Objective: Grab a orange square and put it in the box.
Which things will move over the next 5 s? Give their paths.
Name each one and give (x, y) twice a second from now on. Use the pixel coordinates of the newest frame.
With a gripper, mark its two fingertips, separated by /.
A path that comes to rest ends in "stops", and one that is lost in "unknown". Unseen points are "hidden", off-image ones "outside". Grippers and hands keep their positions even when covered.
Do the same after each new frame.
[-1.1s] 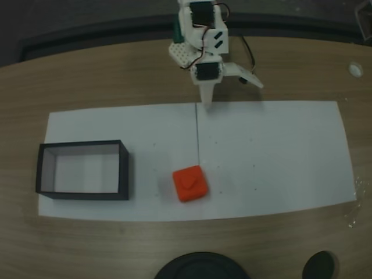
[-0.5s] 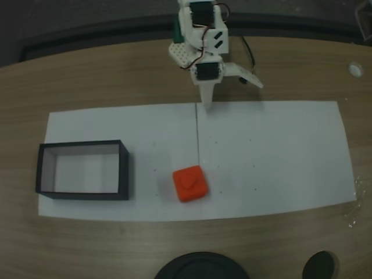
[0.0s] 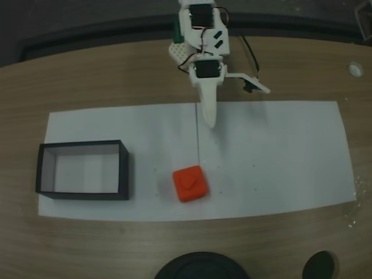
orange cube: (190, 184) (190, 184) (190, 184) (191, 184) (169, 175) (113, 153) (56, 132) (65, 149) (75, 164) (87, 178) (87, 178)
gripper: (211, 126)/(211, 128) (212, 122)/(212, 126) (211, 162)/(210, 141) (190, 186)/(189, 154) (203, 190)/(197, 175) (199, 182)/(193, 167) (51, 137)/(61, 129) (44, 155)/(56, 144) (64, 171)/(81, 150) (85, 154)/(85, 154) (265, 24)/(265, 24)

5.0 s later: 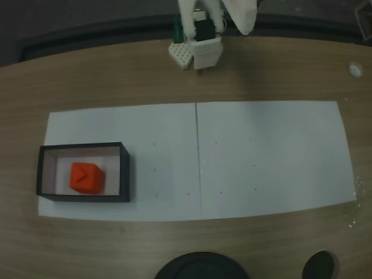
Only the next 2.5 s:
gripper: (265, 24)/(265, 24) (241, 9)/(241, 9) (233, 1)/(233, 1) (208, 54)/(208, 54) (204, 114)/(204, 114) (204, 118)/(204, 118)

